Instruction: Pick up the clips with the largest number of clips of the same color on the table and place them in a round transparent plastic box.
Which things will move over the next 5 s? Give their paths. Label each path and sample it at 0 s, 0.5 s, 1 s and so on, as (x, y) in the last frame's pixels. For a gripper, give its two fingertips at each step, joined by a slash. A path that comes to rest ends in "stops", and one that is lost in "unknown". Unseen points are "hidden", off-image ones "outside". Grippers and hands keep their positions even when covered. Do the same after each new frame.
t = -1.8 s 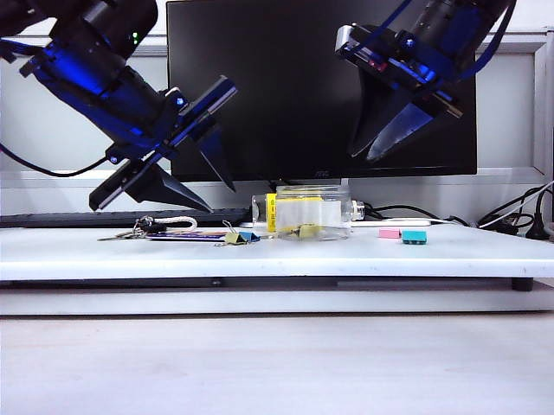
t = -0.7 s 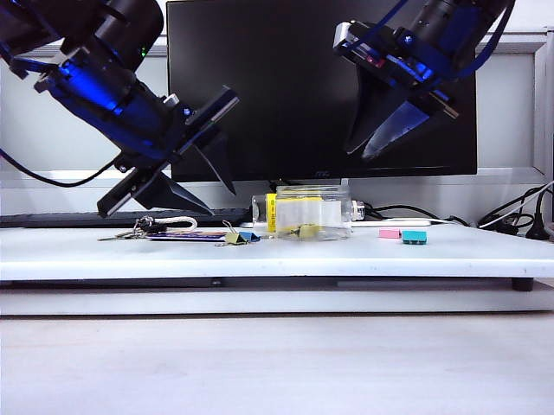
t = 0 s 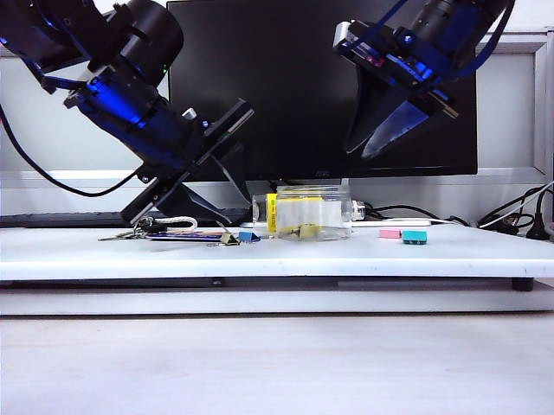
robot's left gripper: (231, 221)/(251, 202) (216, 160)/(233, 147) (207, 207)/(228, 193) (211, 225)/(233, 210) (215, 229)/(236, 213) (218, 226)/(237, 213) (221, 231)/(238, 219) (230, 224)/(231, 223) (229, 221)/(243, 210) (223, 221)/(234, 213) (222, 217)/(233, 209)

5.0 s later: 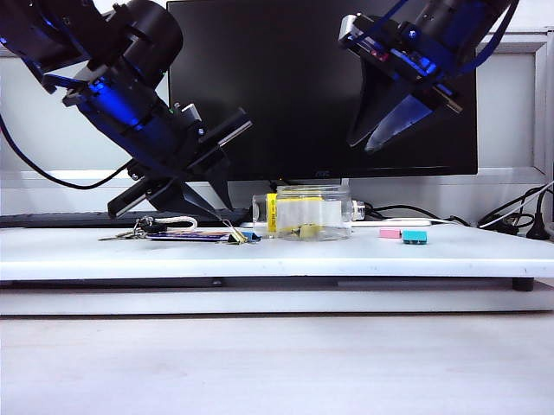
yellow binder clip: (236, 237) (237, 236) (247, 226) (279, 141) (303, 167) (304, 230) stops
robot's left gripper: (222, 217)/(233, 209) (228, 223)/(234, 218) (241, 211)/(242, 210) (273, 124)/(274, 123) (303, 150)/(304, 150) (296, 156)/(309, 151) outside outside outside outside outside
robot's right gripper: (350, 143)/(367, 151) (350, 142)/(367, 150) (367, 139)/(384, 147) (421, 88)/(438, 96) (416, 87)/(433, 97) (414, 85)/(431, 96) outside outside outside outside outside

